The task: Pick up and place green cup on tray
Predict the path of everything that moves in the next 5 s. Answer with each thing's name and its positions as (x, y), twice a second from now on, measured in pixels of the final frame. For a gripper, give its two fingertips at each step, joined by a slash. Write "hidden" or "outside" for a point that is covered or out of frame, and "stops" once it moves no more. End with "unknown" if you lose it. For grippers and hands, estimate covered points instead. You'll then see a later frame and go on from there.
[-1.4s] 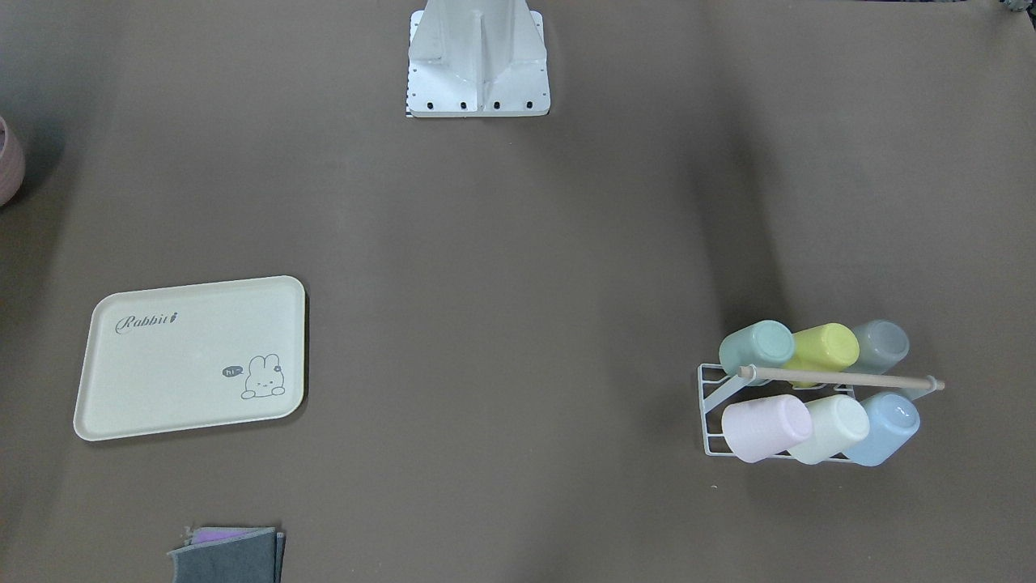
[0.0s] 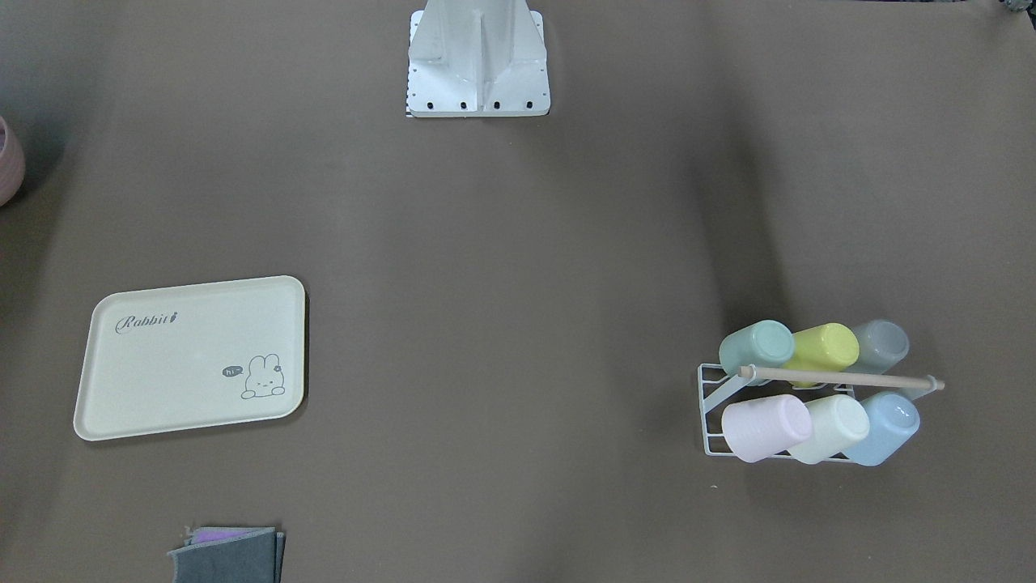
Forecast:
robot's left gripper: outside outside outside outside outside/(974, 203) (914, 185)/(841, 178) (842, 157)/(769, 137) (759, 171)/(694, 135) (732, 204)/(698, 171) (693, 213)/(691, 191) (695, 251)/(714, 230)
robot's right gripper: outside outside outside outside outside (43, 365)/outside (78, 372)/(19, 382) (97, 369)/(45, 378) (95, 371)/(62, 376) (93, 370)/(66, 374) (97, 369)/(72, 373)

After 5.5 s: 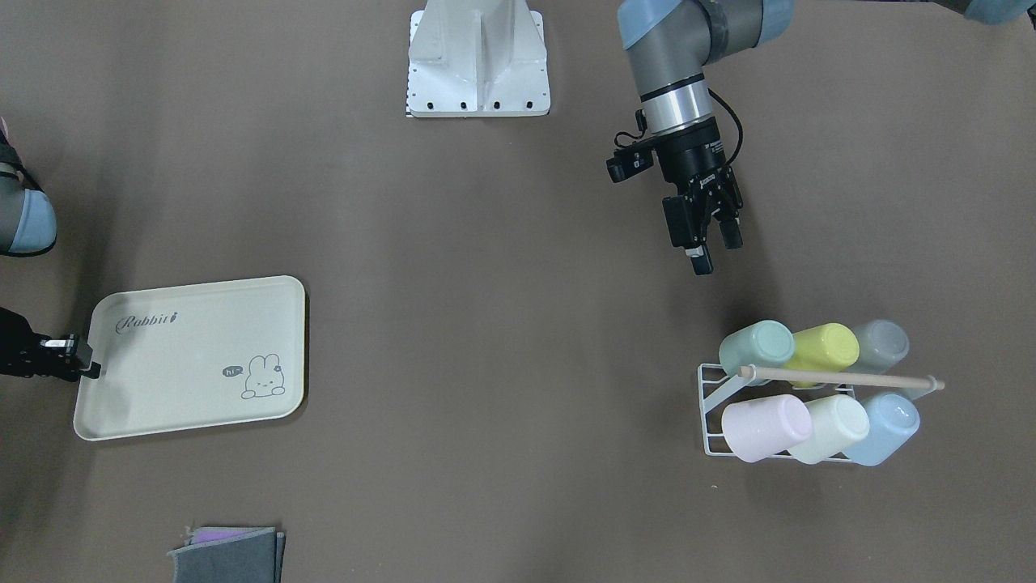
white rabbit tray: (191, 358) (191, 358) (193, 358) (198, 359) (217, 362) (272, 362) (364, 352) (439, 329) (478, 312) (494, 299) (500, 293)
robot's left gripper: (706, 273)/(734, 249) (704, 277)/(746, 254) (707, 294)/(755, 270) (715, 309)/(764, 284) (716, 318)/(765, 293) (715, 330)/(765, 305) (726, 345)/(775, 318) (734, 359)/(783, 330) (747, 374)/(795, 344) (754, 378)/(791, 356) (766, 383)/(803, 360)
robot's right gripper: (95, 369)/(75, 372) (97, 369)/(77, 372) (95, 369)/(81, 371) (91, 371)/(88, 371) (101, 376)/(99, 376) (160, 366)/(158, 366) (255, 348)/(253, 348) (348, 318)/(346, 318) (394, 304)/(392, 304) stops

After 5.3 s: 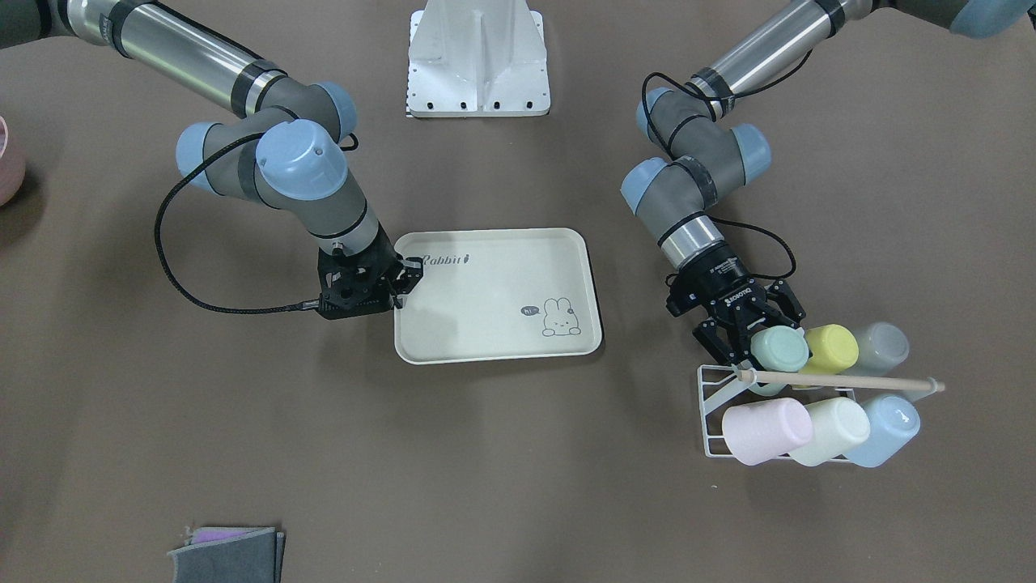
green cup: (774, 356) (768, 352) (759, 346) (757, 343) (759, 341) (761, 338) (764, 334) (771, 331) (778, 326) (786, 305) (782, 285)
robot's left gripper: (768, 383)/(805, 361) (762, 379)/(799, 357) (750, 372)/(788, 351) (749, 367)/(788, 348) (744, 363)/(786, 345) (750, 361)/(792, 344) (751, 357)/(794, 341) (751, 355)/(795, 340) (766, 348)/(813, 334) (776, 332)/(826, 320) (781, 298)/(834, 291)
robot's right gripper: (396, 303)/(394, 303) (392, 303)/(390, 303) (390, 301)/(388, 301) (403, 298)/(371, 302) (388, 305)/(332, 311) (258, 338)/(193, 341) (66, 326)/outside outside outside outside outside

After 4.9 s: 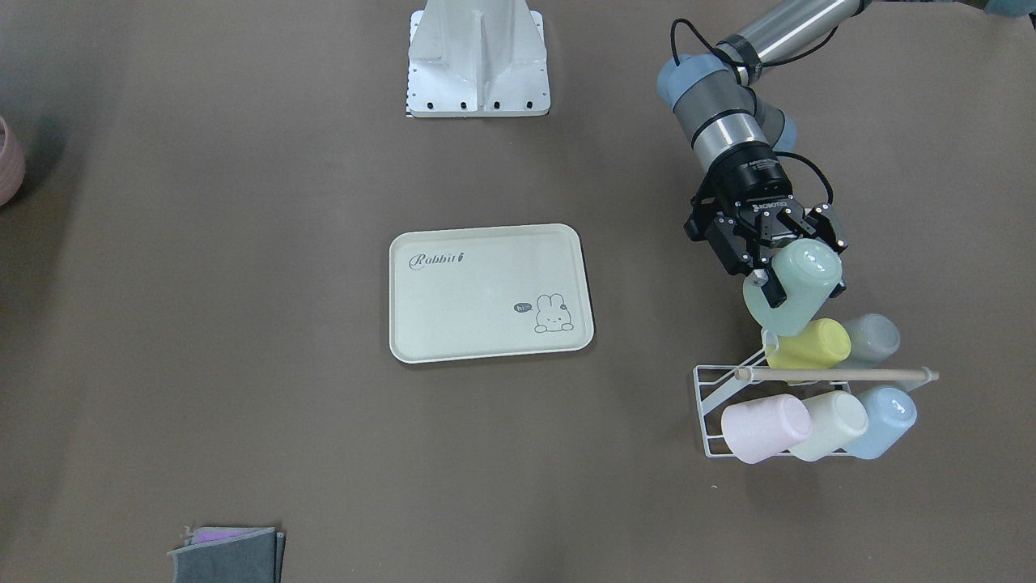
green cup: (793, 287) (718, 278) (643, 268) (567, 259) (546, 263) (525, 266) (508, 272) (499, 282) (489, 282) (479, 282) (477, 279)
robot's left gripper: (782, 304)/(835, 295) (743, 275)/(789, 284) (662, 290)/(670, 304) (574, 292)/(552, 279) (515, 279)/(489, 247) (505, 283)/(480, 247) (505, 299)/(480, 264) (501, 309)/(476, 275) (496, 315)/(471, 283) (484, 307)/(460, 276) (477, 301)/(454, 269)

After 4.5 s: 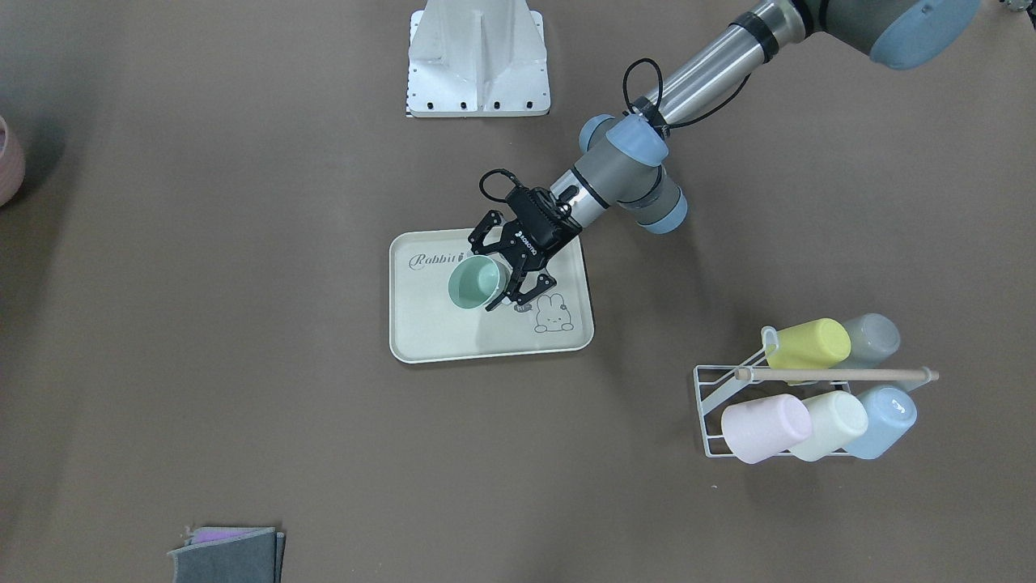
robot's left gripper: (484, 307)/(460, 275) (477, 301)/(454, 269) (479, 303)/(455, 272) (480, 304)/(456, 270) (479, 302)/(453, 266) (479, 301)/(452, 264) (482, 302)/(450, 257) (461, 281)/(428, 233) (412, 245)/(375, 193) (508, 287)/(445, 244) (887, 383)/(778, 352)

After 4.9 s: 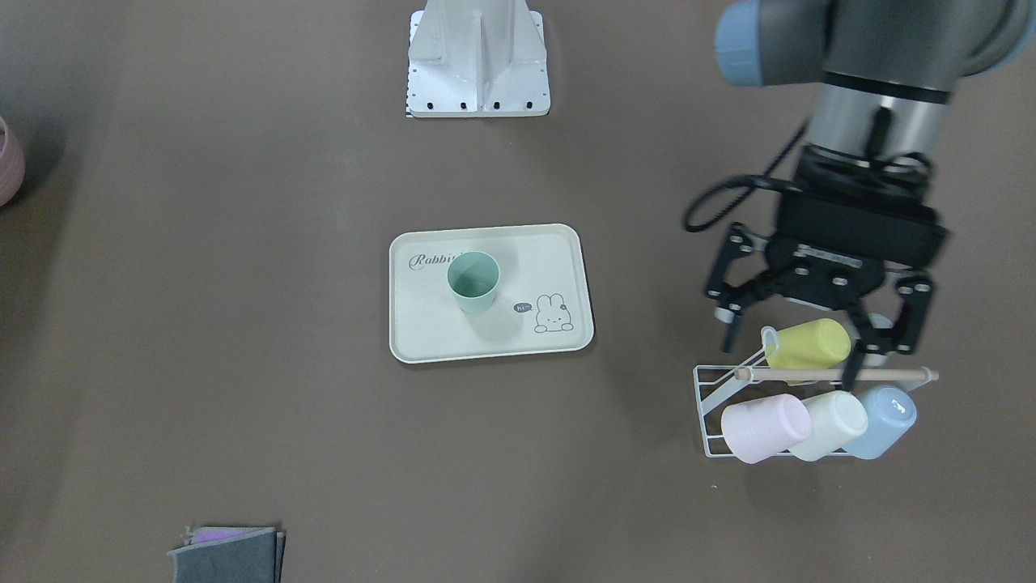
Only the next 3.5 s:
robot's left gripper: (829, 382)/(723, 347) outside outside outside outside stops

